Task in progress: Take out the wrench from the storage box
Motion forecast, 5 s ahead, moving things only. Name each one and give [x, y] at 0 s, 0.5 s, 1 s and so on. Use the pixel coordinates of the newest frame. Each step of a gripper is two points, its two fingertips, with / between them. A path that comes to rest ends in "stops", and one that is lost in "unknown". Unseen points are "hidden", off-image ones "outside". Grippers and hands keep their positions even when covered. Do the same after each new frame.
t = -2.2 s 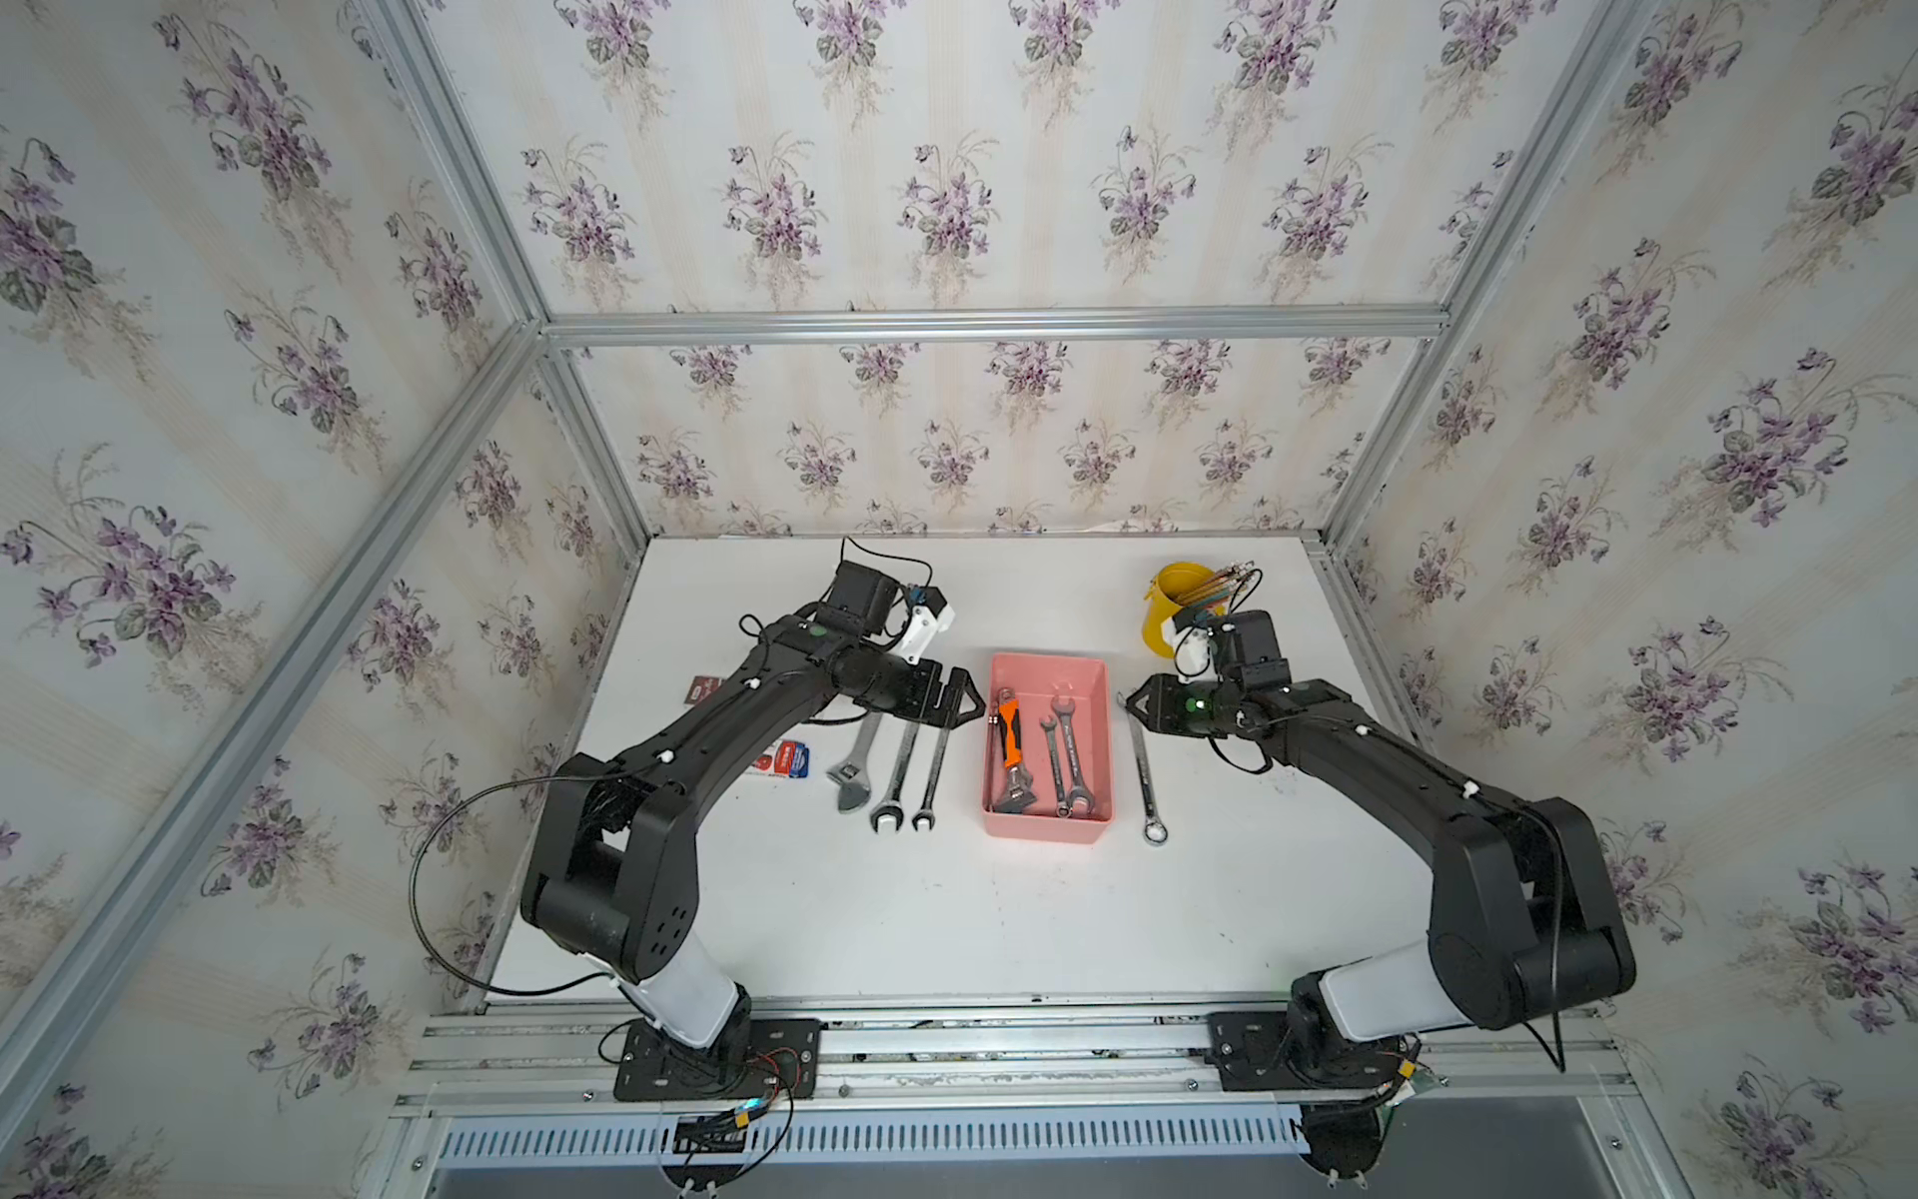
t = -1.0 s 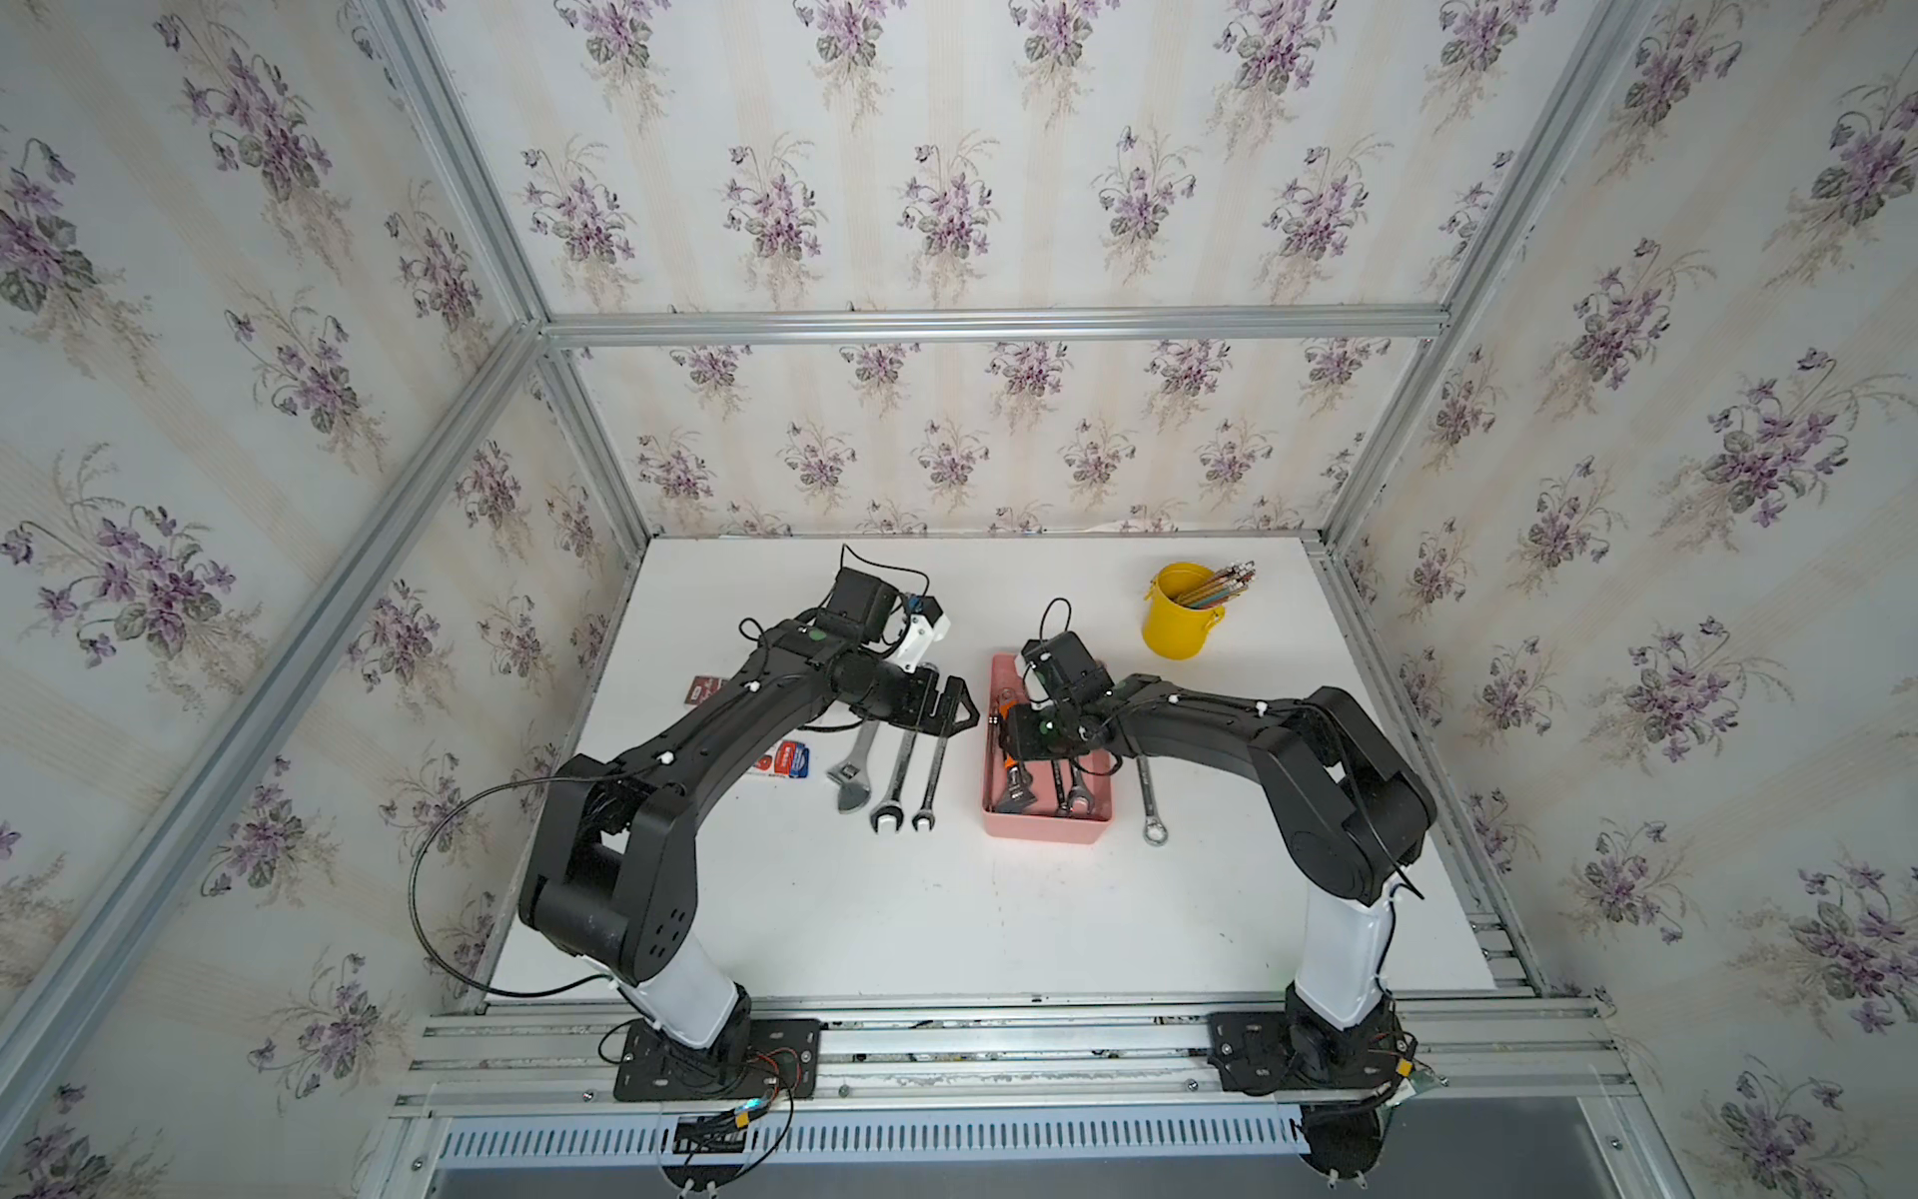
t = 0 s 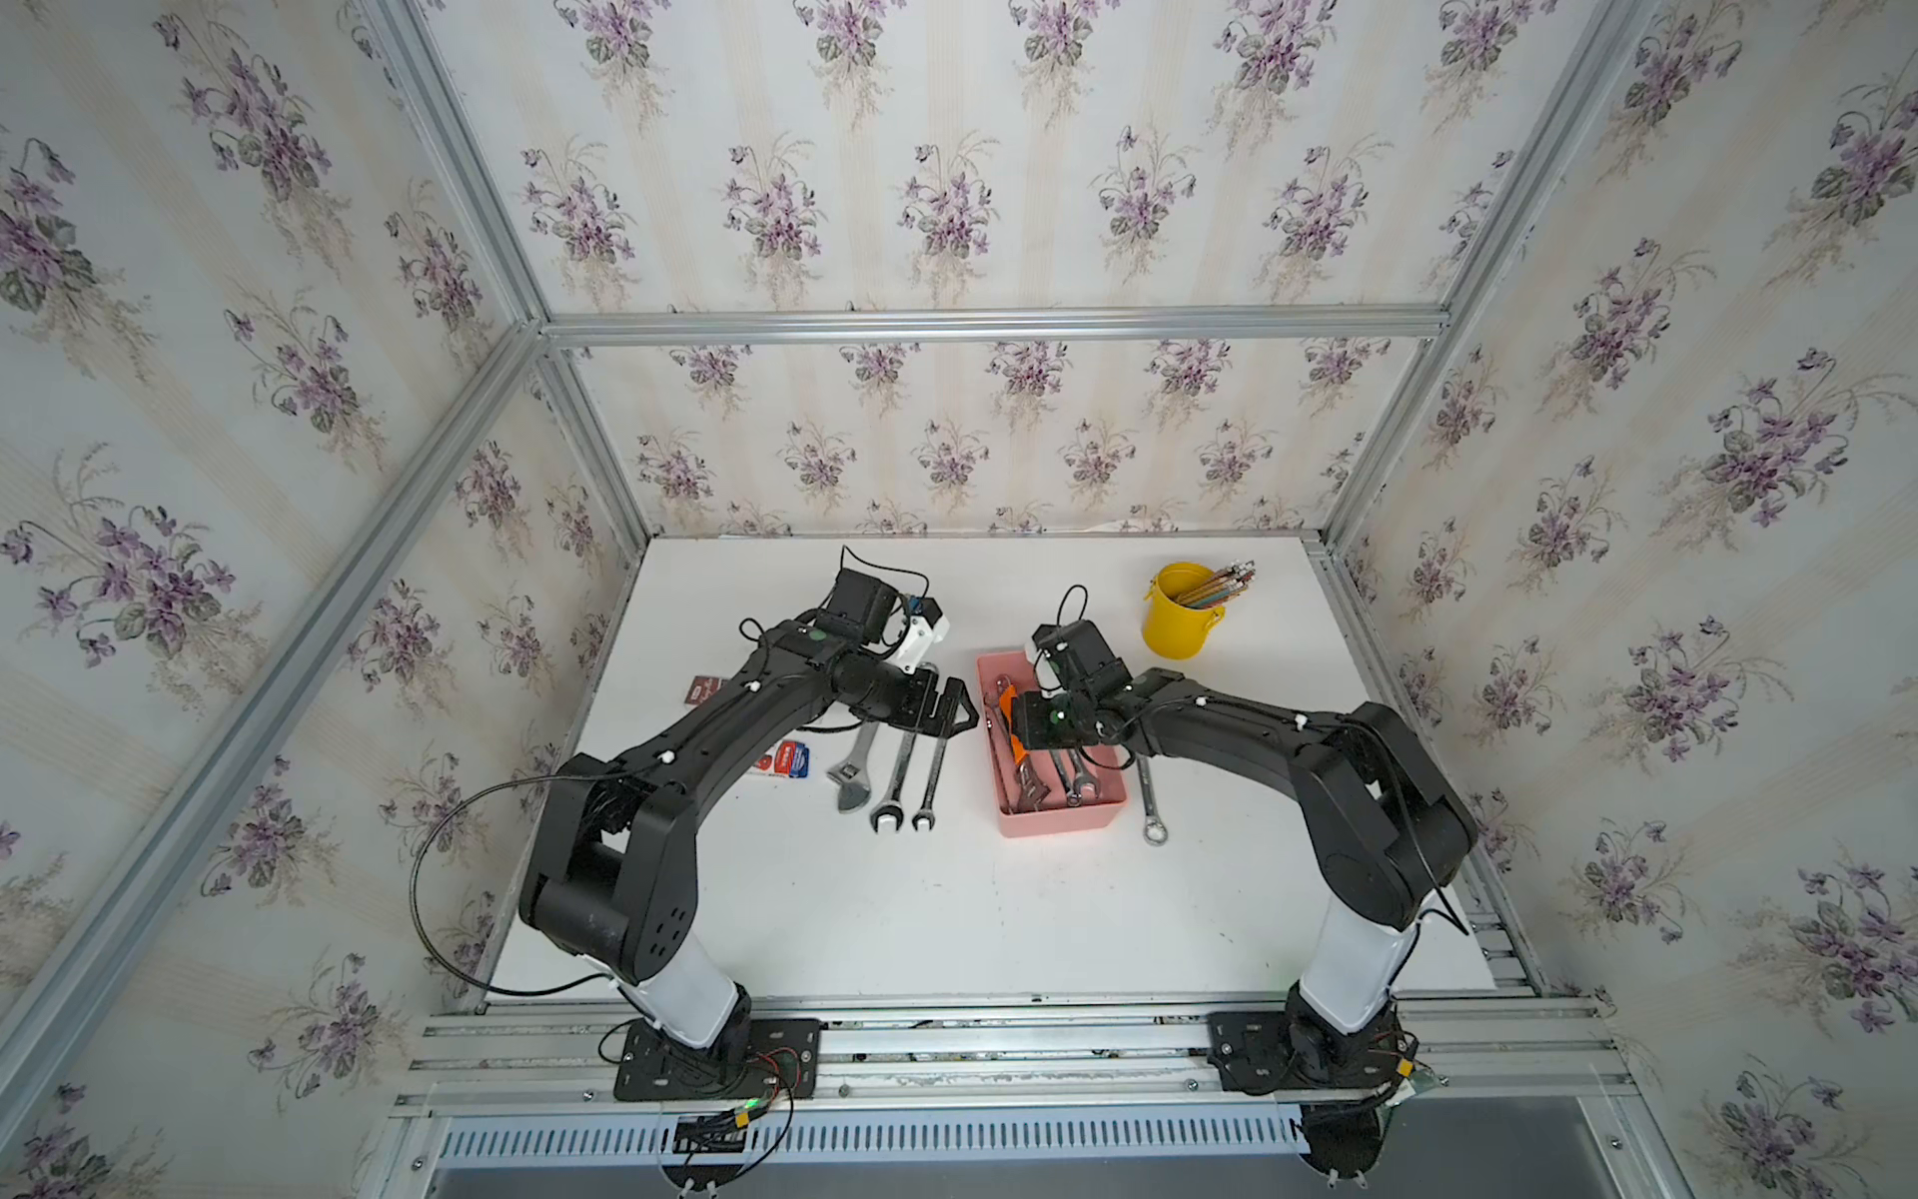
orange-handled adjustable wrench: [1019, 743] [1029, 741] [1033, 743] [1034, 743] [1036, 743] [1037, 743] [1037, 739] [1049, 721] [1138, 737] [1190, 758] [1187, 767]
robot's right gripper: [1013, 726]/[1022, 726] [1032, 709]/[1040, 709] [1019, 725]/[1040, 725] [1012, 733]/[1037, 732] [1024, 736]/[1051, 732] [1013, 739]/[1039, 734] [1019, 729]/[1036, 726] [1023, 691]/[1041, 689] [1141, 686]/[1160, 687] [1177, 732]/[1195, 733] [1173, 744]/[1191, 745]

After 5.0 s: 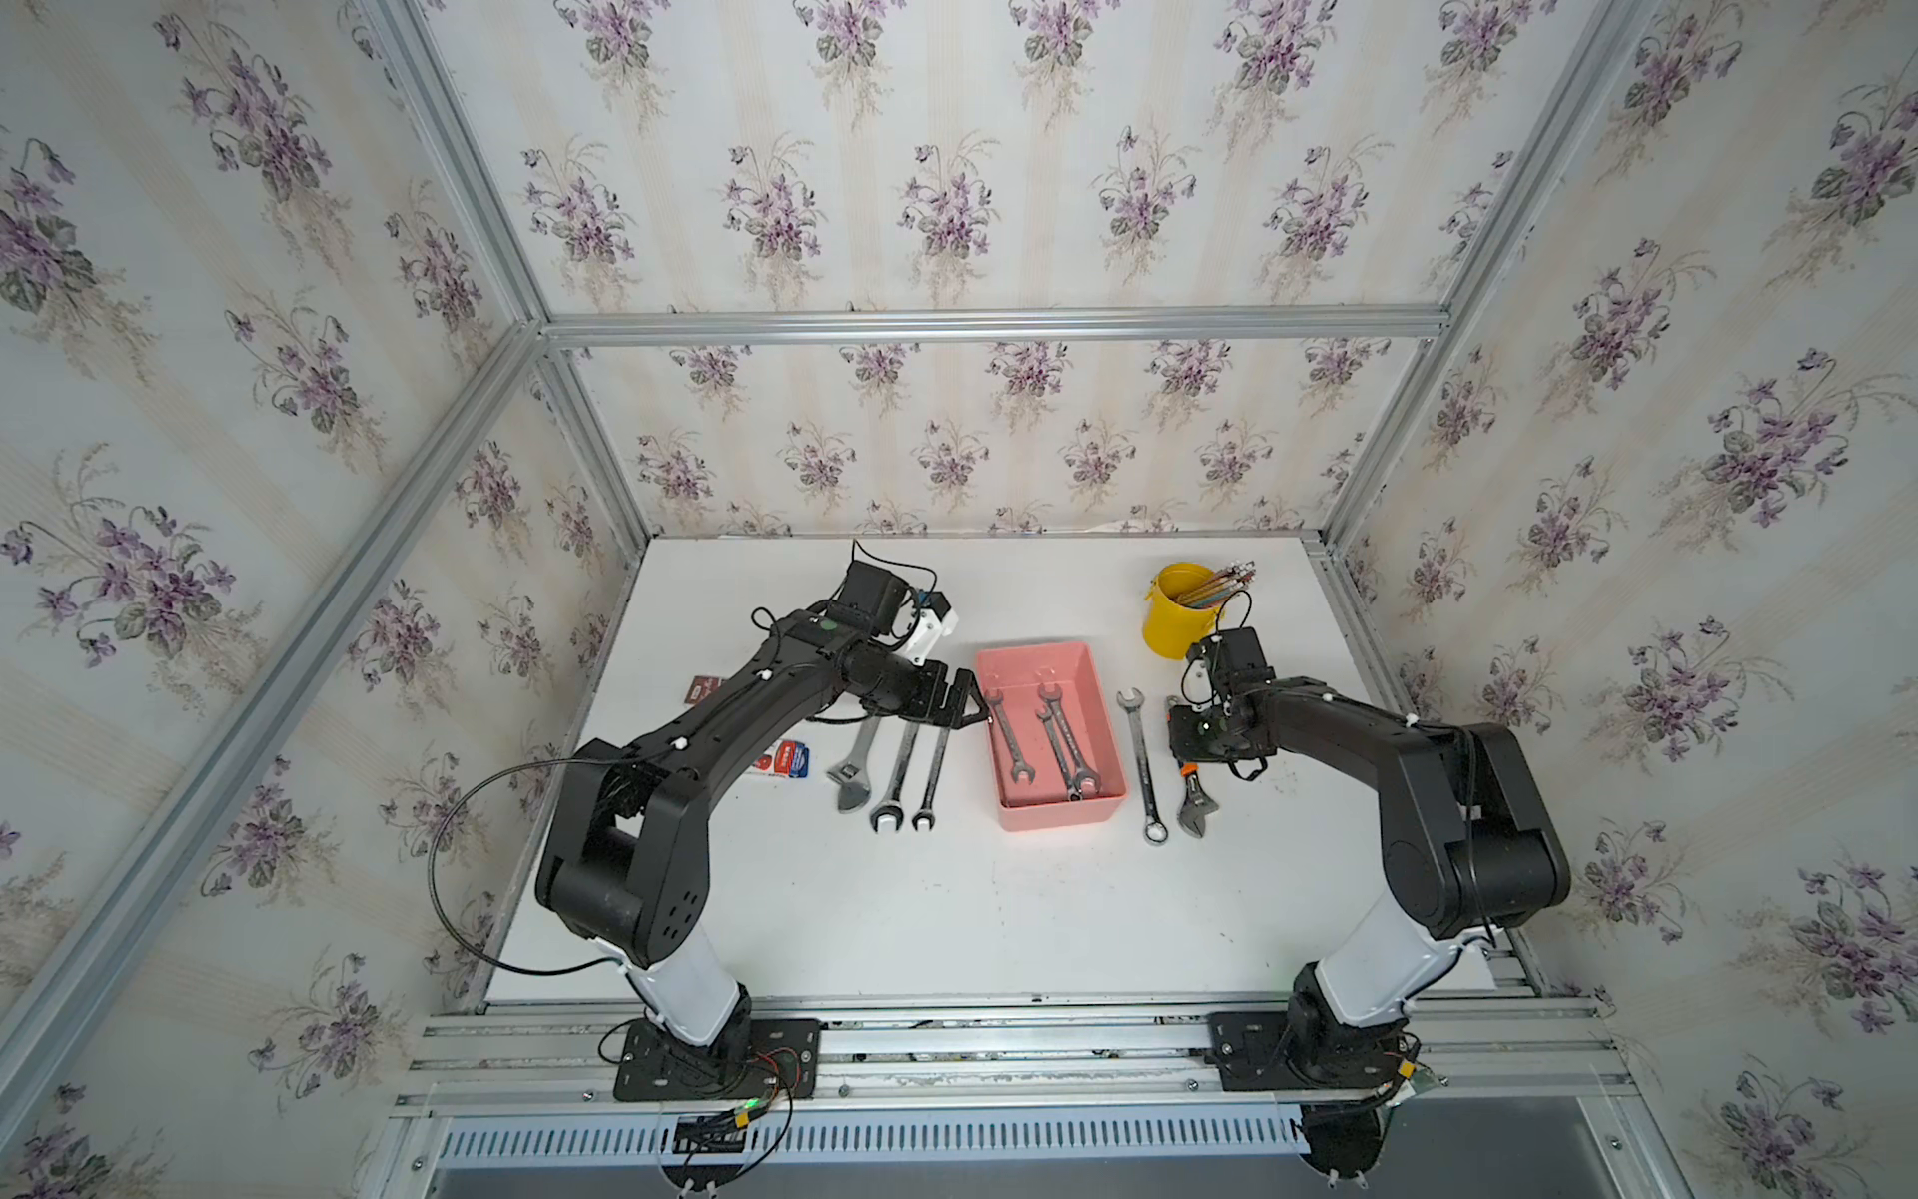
robot's right gripper: [1173, 744]/[1191, 745] [1151, 693]/[1180, 693] [1051, 706]/[1080, 701] [1038, 741]/[1059, 736] [1049, 747]/[1067, 743] [1031, 745]/[1049, 741] [1024, 745]/[1042, 741] [1036, 765]/[1055, 759] [1034, 762]/[1045, 759] [1037, 744]/[1043, 742] [1041, 747]/[1053, 742]

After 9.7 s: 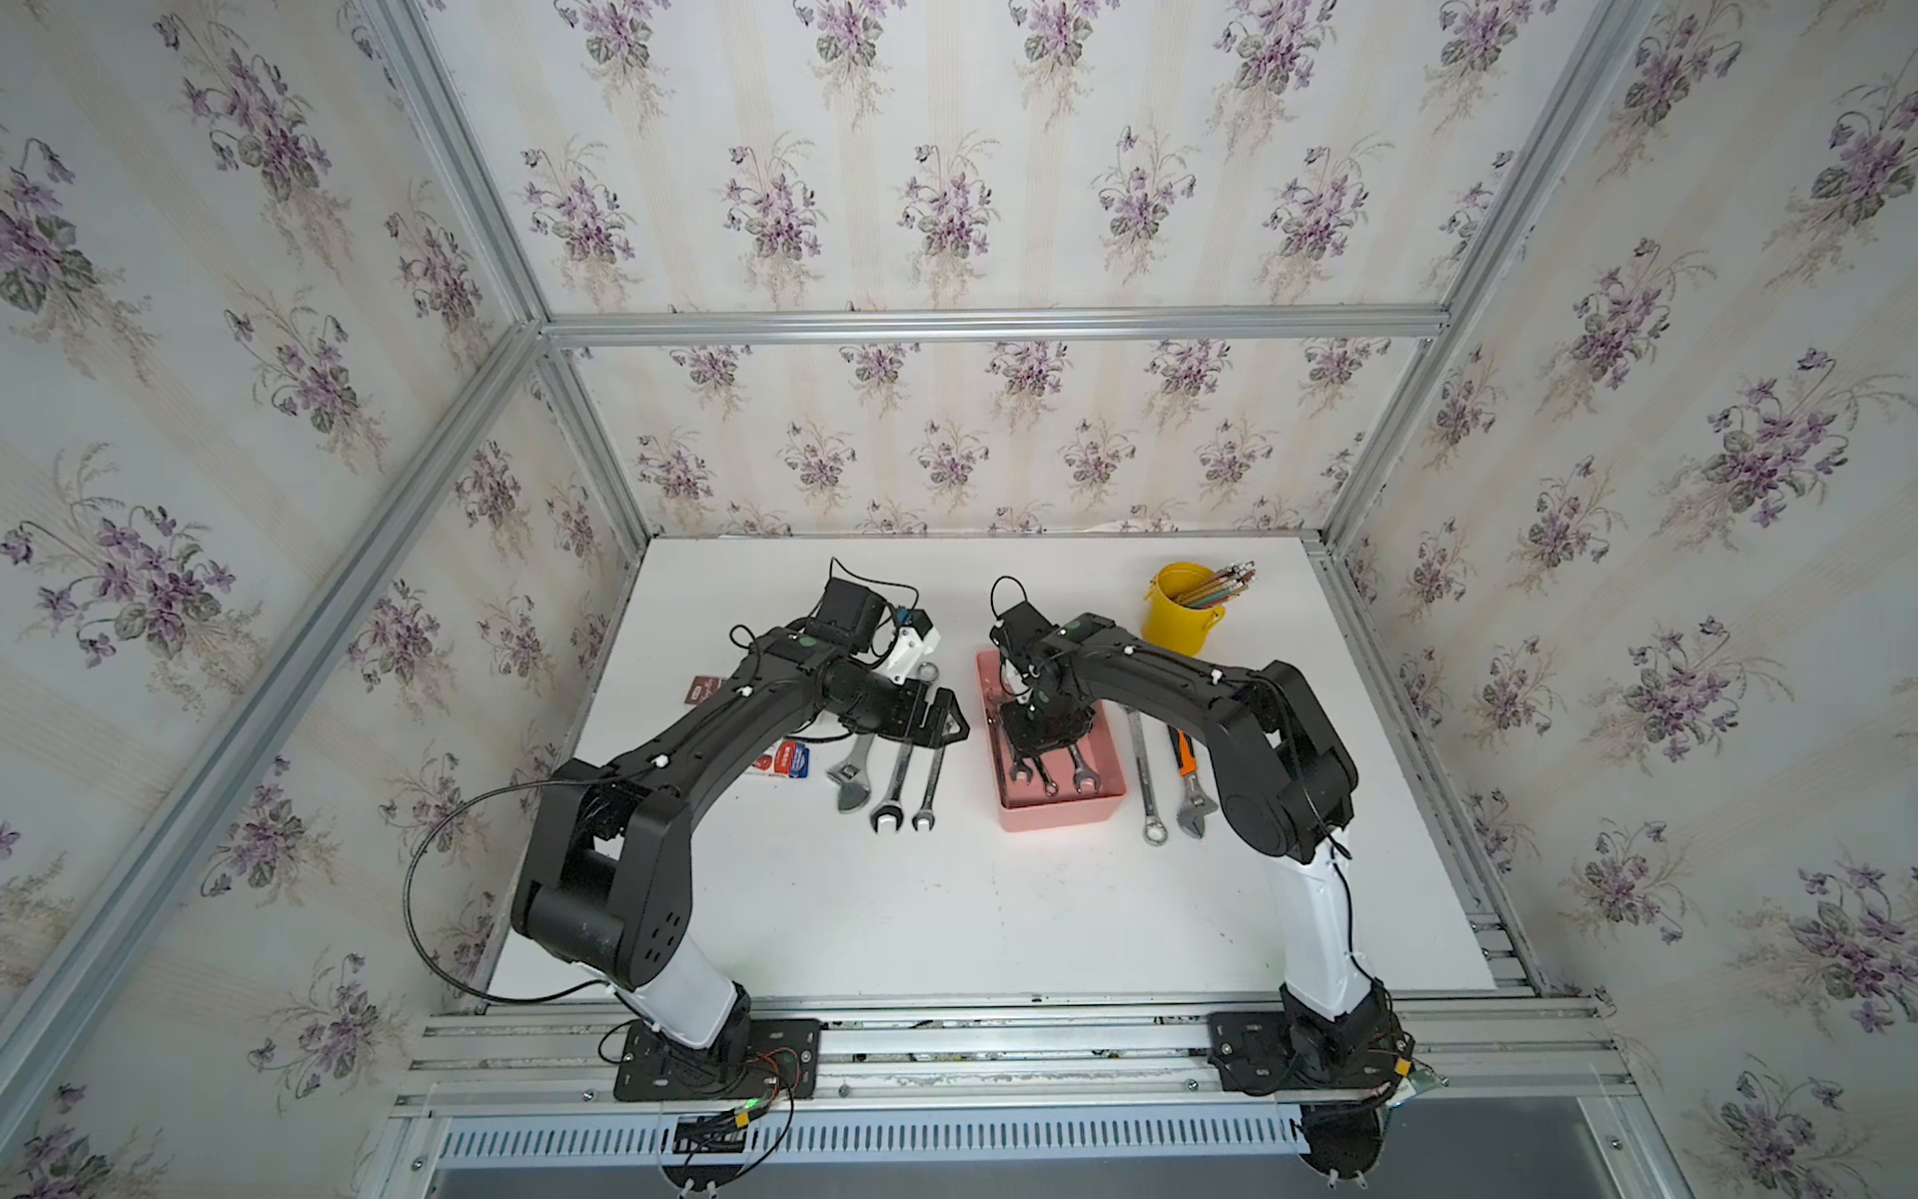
small silver combination wrench: [1037, 752] [1040, 749] [1049, 719] [1115, 698] [1223, 761] stops
robot's right gripper: [1024, 753]/[1041, 748] [1039, 758]/[1040, 758] [1038, 715]/[1044, 713] [1108, 696]/[1115, 694] [1217, 761]/[1224, 760] [1218, 766]/[1231, 765] [1133, 686]/[1153, 682] [1057, 721]/[1074, 715] [1058, 739]/[1076, 733] [1052, 747]/[1068, 741] [1048, 758]/[1059, 755]

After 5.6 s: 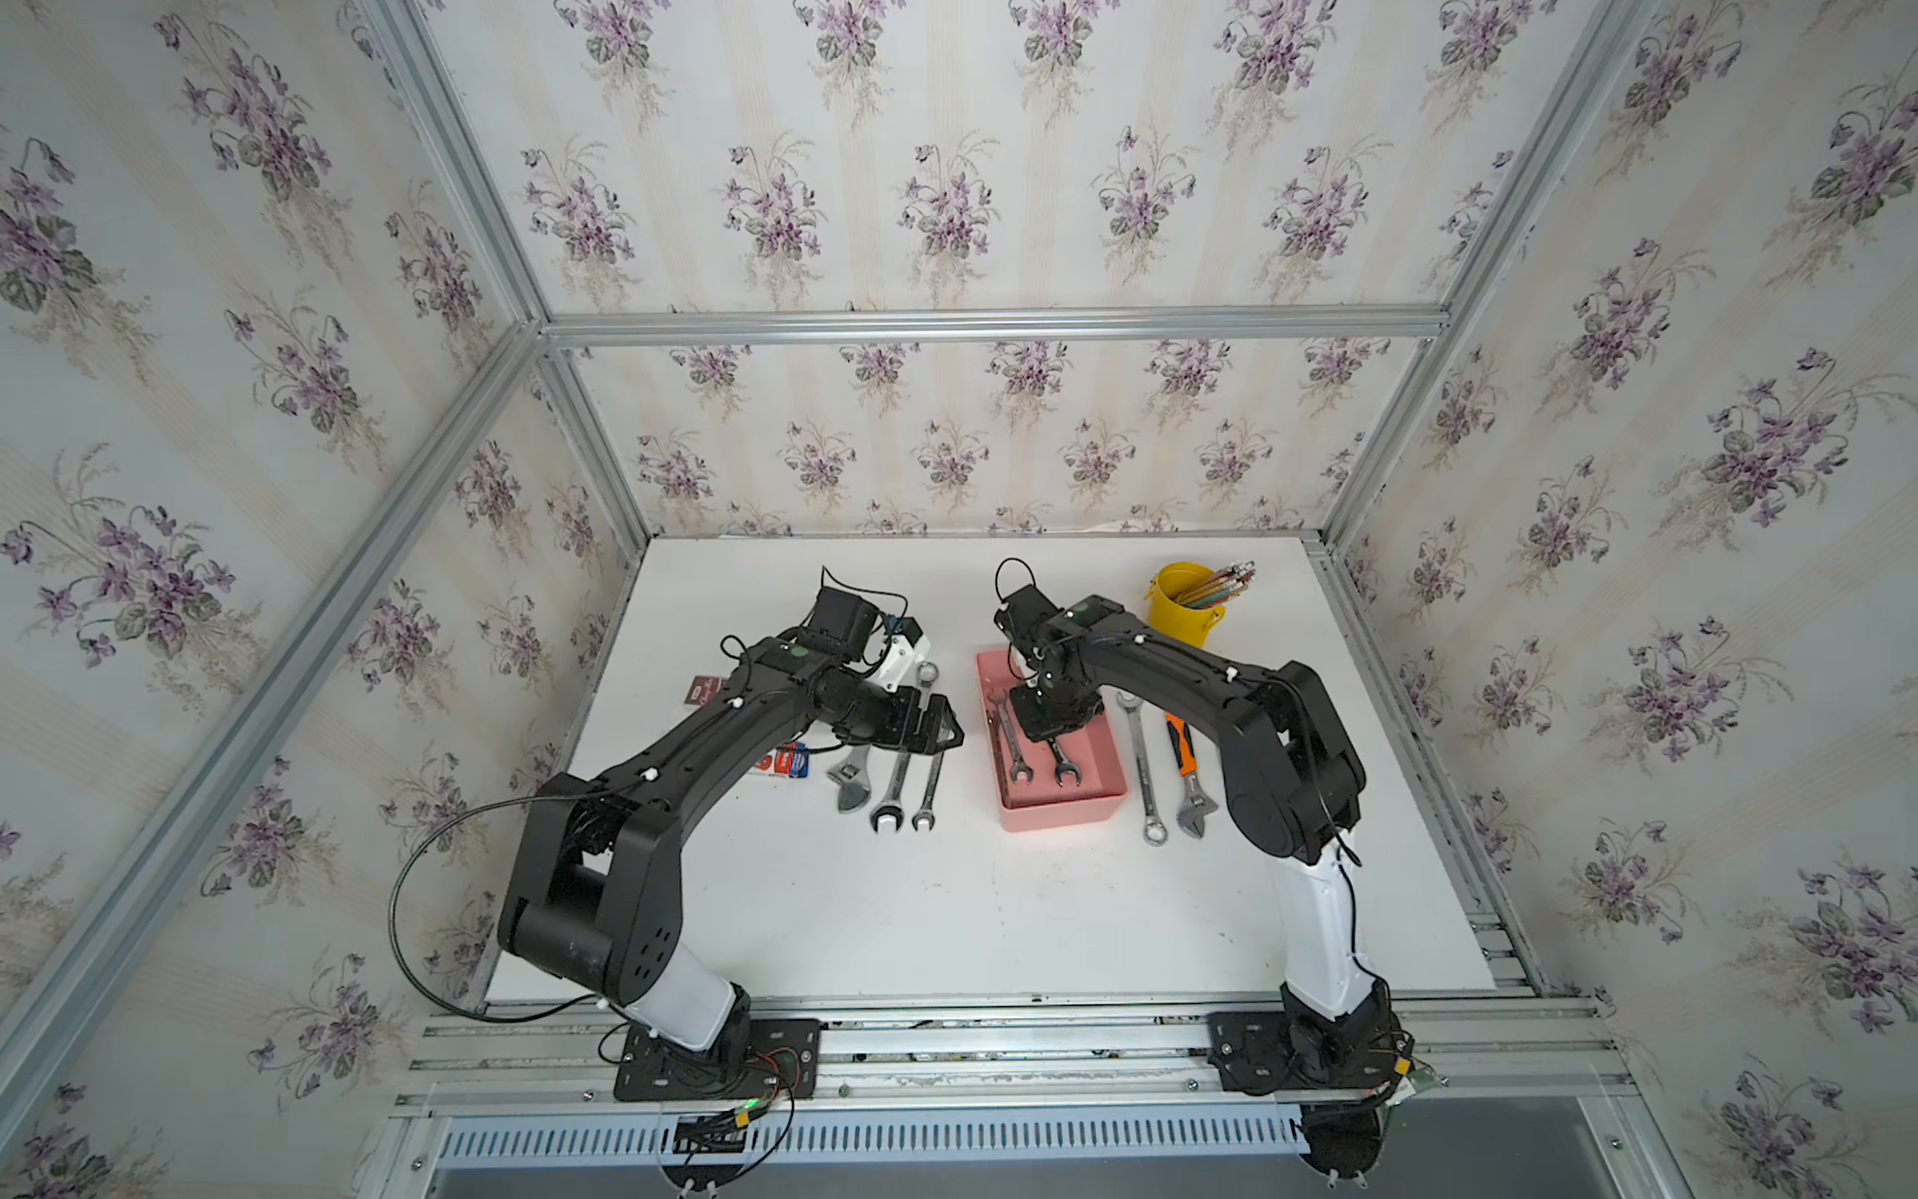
silver open-end wrench: [1052, 728] [1069, 707] [1113, 703] [1130, 707] [1131, 709] [1133, 710] [1123, 700] [1178, 713] [1232, 748] [1259, 776] [1259, 776]
robot's left gripper: [902, 734]/[960, 740] [905, 731]/[963, 737] [925, 713]/[982, 719] [931, 705]/[989, 711] [924, 714]/[984, 720] stops
robot's right gripper: [1043, 733]/[1050, 730] [1052, 708]/[1060, 705] [1179, 710]/[1183, 710] [1176, 715]/[1185, 714] [1125, 706]/[1140, 704] [1113, 703]/[1128, 701] [1114, 697]/[1120, 696] [1144, 683]/[1152, 682] [1258, 754]/[1267, 754] [1242, 748]/[1263, 748] [1092, 681]/[1111, 677]

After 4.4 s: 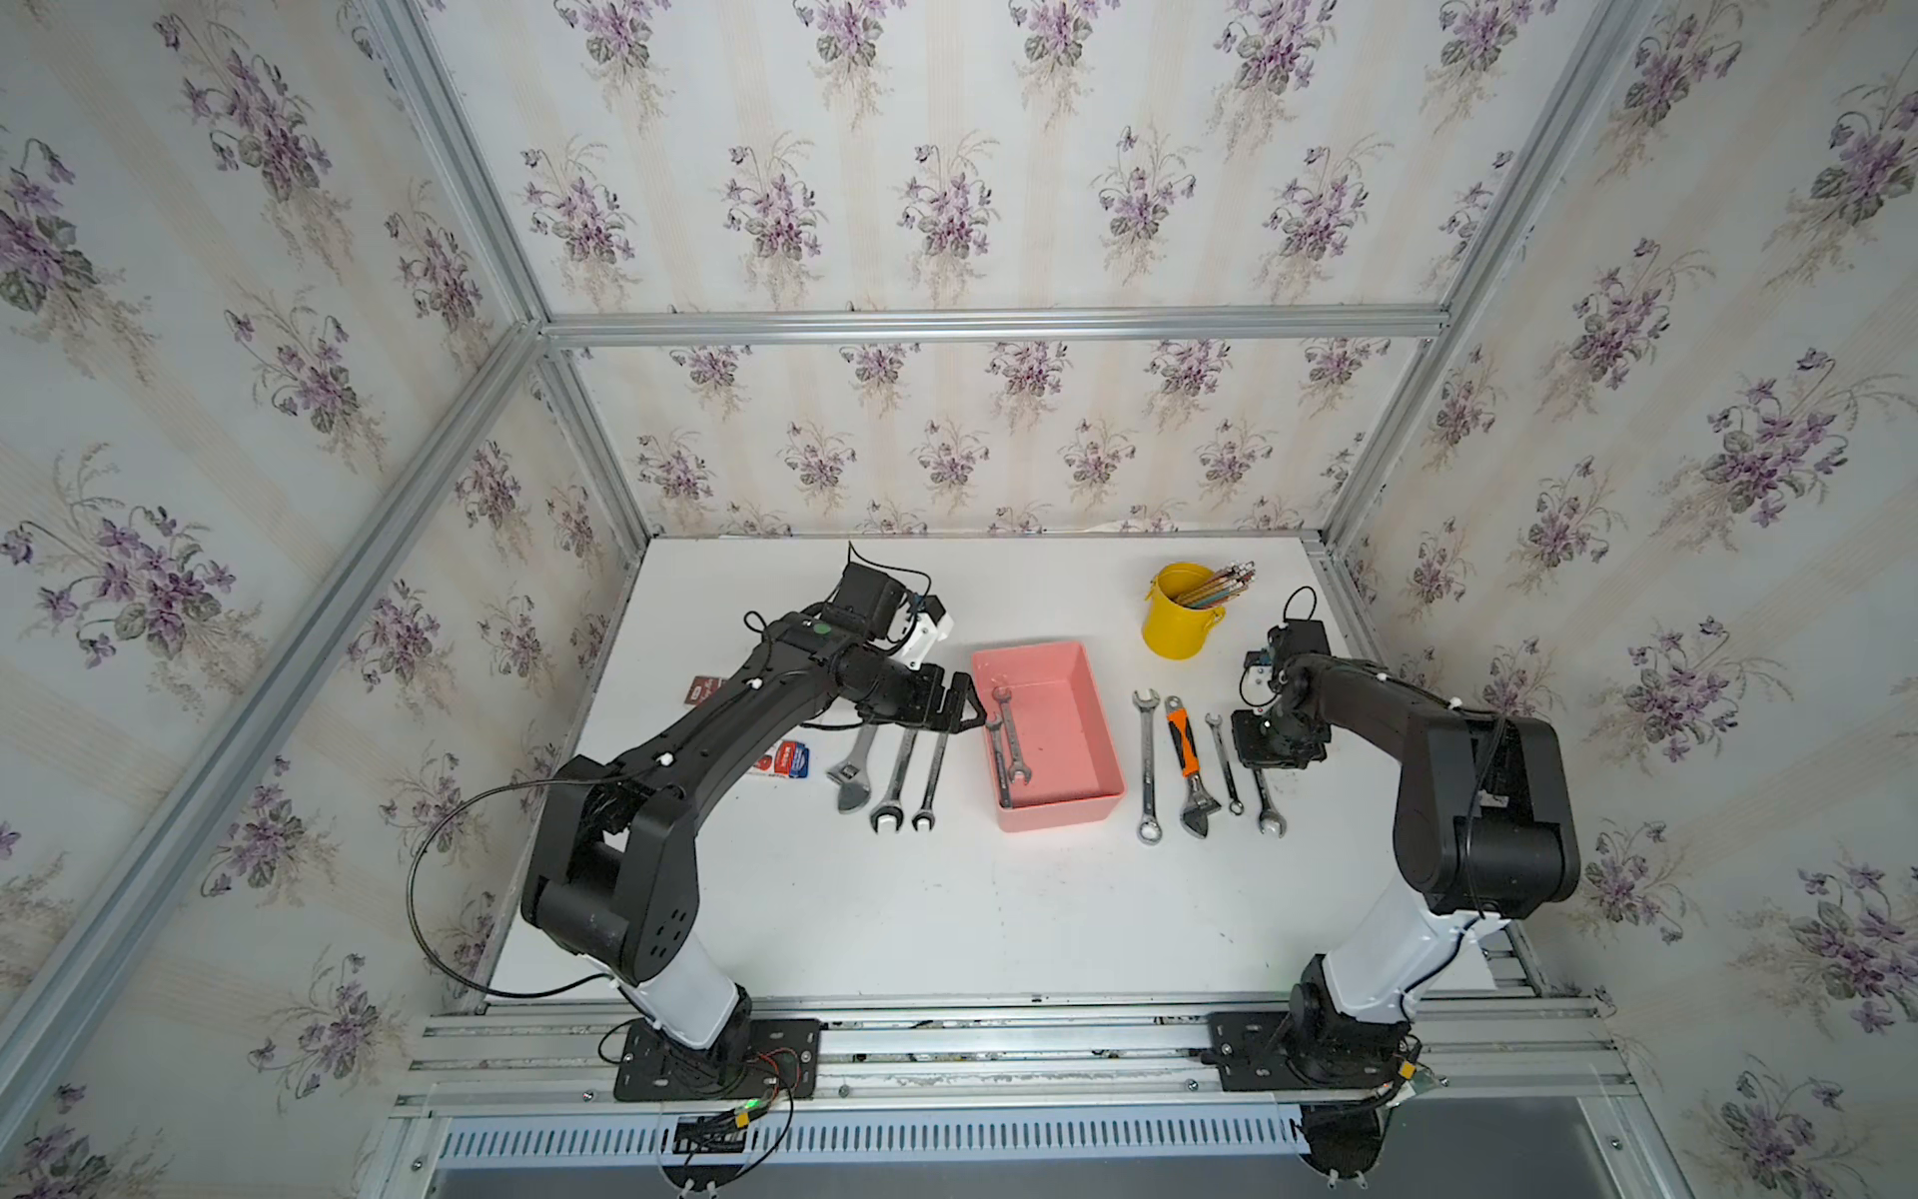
shorter silver open-end wrench: [1010, 737] [1010, 737] [1010, 737] [1010, 737] [1020, 734] [1037, 734] [1046, 721] [1078, 692] [1217, 727] [1283, 759] [1292, 769]
robot's left gripper: [924, 713]/[983, 719] [917, 710]/[977, 716] [888, 728]/[950, 732] [875, 738]/[937, 740] [873, 739]/[934, 741] [875, 737]/[936, 739] [879, 731]/[939, 732] [898, 721]/[957, 720] [950, 702]/[1009, 706] stops
robot's right gripper: [1248, 759]/[1259, 759] [1149, 674]/[1170, 671] [1019, 728]/[1038, 724] [1007, 749]/[1025, 744] [1028, 749]/[1046, 744] [1040, 764]/[1048, 761] [1031, 731]/[1038, 729] [1063, 702]/[1070, 700] [1219, 736]/[1227, 736] [1295, 780]/[1304, 780] [1290, 786]/[1305, 787]

